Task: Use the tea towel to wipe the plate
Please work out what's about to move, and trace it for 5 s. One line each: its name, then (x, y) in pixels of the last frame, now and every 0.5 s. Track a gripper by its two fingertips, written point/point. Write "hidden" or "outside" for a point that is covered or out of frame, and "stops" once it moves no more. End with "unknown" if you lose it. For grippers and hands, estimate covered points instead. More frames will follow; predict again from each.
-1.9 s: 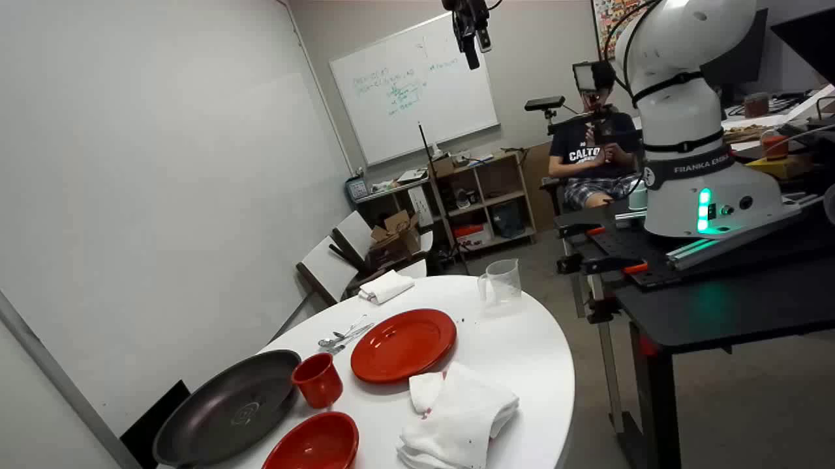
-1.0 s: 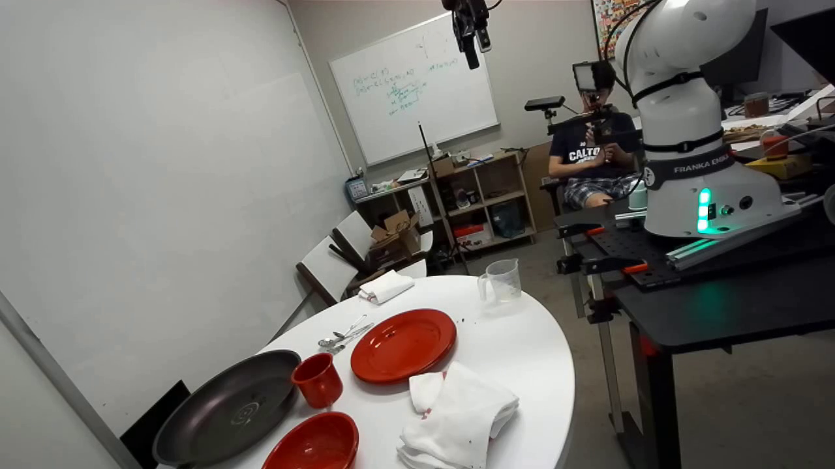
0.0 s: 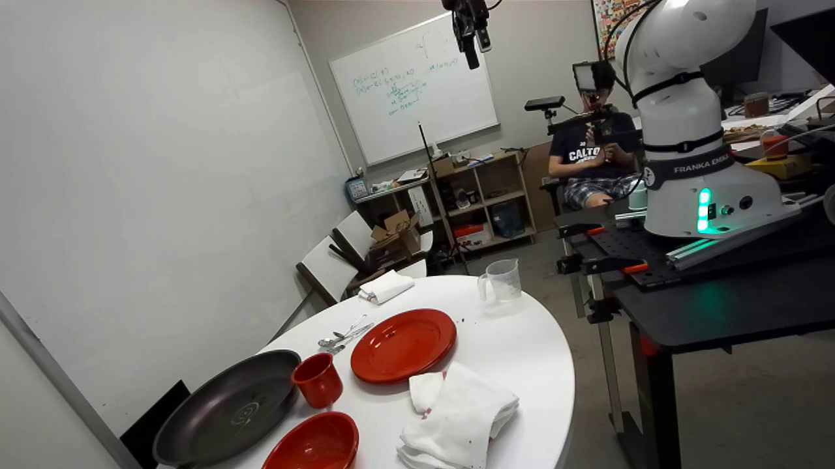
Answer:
gripper: (474, 69)/(485, 54) (474, 77)/(485, 63) (479, 115)/(491, 107) (490, 147)/(510, 142) (486, 171)/(512, 169) (467, 200)/(488, 205) (461, 244)/(470, 259) (450, 287)/(446, 311) (443, 317)/(429, 344) (460, 332)/(446, 361) (484, 348)/(470, 380)

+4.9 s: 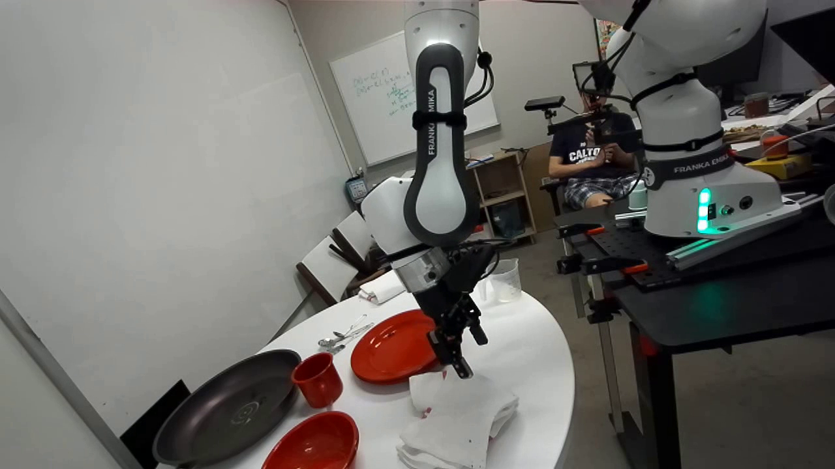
gripper: (481, 346)/(468, 377) (509, 377)/(498, 414) (510, 394)/(498, 434) (510, 394)/(498, 433) (499, 386)/(484, 422) (495, 371)/(480, 404) (489, 373)/(471, 403) (492, 377)/(474, 405) (482, 397)/(475, 409) (478, 403)/(476, 406) (461, 376)/(458, 379)

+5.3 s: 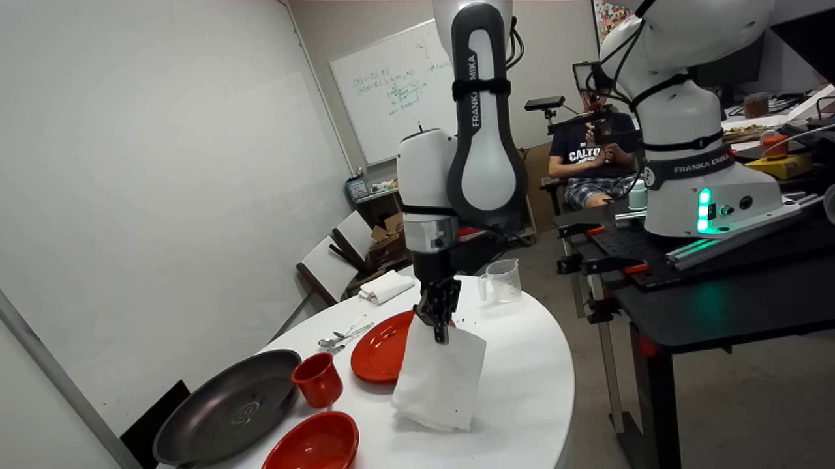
white tea towel: (438, 374) (423, 322) (413, 313) (406, 322) (400, 331) (402, 340) (406, 348) (399, 352) (401, 354) (406, 356) (414, 353)
gripper: (444, 343)/(442, 346) (424, 294)/(422, 295) (411, 275)/(408, 276) (399, 294)/(396, 296) (400, 308)/(396, 310) (402, 313)/(399, 314) (426, 333)/(423, 335) (421, 346)/(418, 347) (424, 343)/(421, 344) (434, 349)/(431, 351) (439, 346)/(436, 348)

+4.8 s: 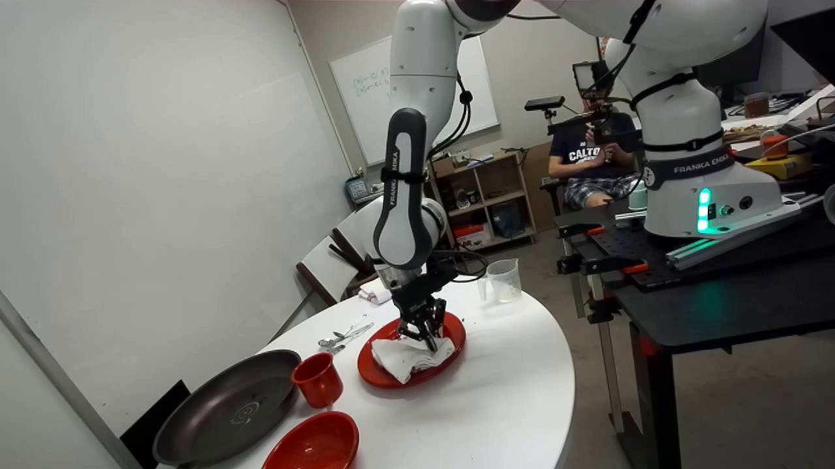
gripper: (438, 348)/(435, 350) (443, 337)/(441, 339) (440, 333)/(438, 336) (417, 343)/(414, 345) (424, 336)/(421, 338) (442, 340)/(439, 343) (440, 359)/(437, 362) (422, 361)/(418, 362) (421, 338)/(418, 340) (432, 322)/(430, 325) (446, 330)/(444, 333)

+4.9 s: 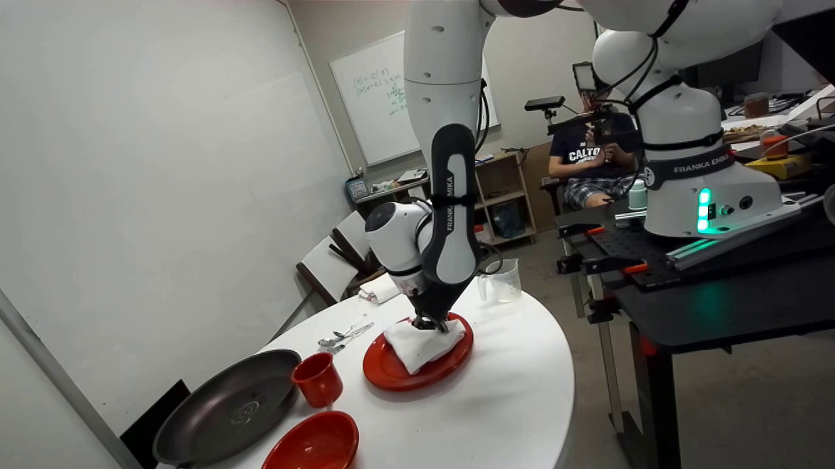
white tea towel: (421, 343) (419, 355) (409, 372) (405, 377) (413, 359) (414, 354) (416, 350) (416, 359) (408, 373) (414, 361) (423, 353)
gripper: (445, 328)/(443, 331) (445, 343)/(442, 345) (435, 367)/(432, 369) (434, 362)/(431, 364) (438, 342)/(435, 344) (436, 331)/(434, 334) (441, 336)/(438, 339) (443, 348)/(440, 351) (437, 364)/(433, 367) (439, 348)/(437, 351) (447, 339)/(445, 342)

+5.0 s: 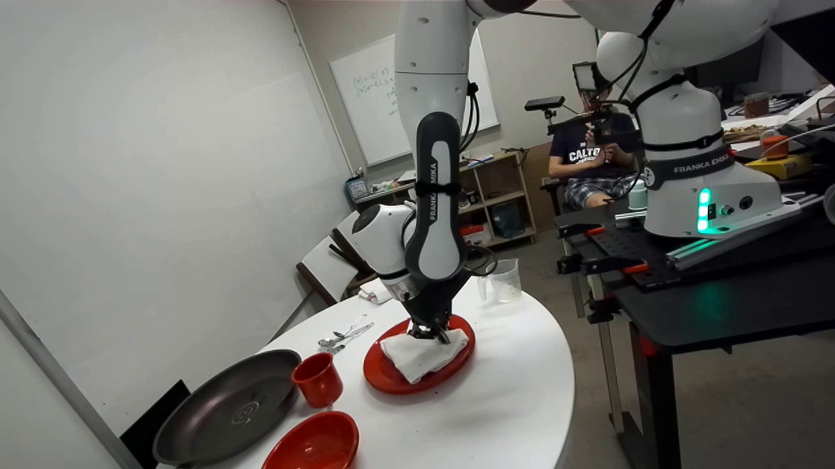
white tea towel: (423, 353) (414, 367) (403, 376) (393, 376) (395, 362) (401, 358) (408, 368) (415, 386) (423, 404) (440, 409) (453, 402)
gripper: (447, 339)/(445, 342) (447, 354)/(444, 356) (430, 371)/(427, 373) (419, 360)/(416, 362) (417, 348)/(414, 350) (425, 344)/(423, 346) (436, 357)/(433, 360) (447, 374)/(443, 376) (452, 378)/(449, 380) (447, 368)/(444, 371) (447, 354)/(445, 357)

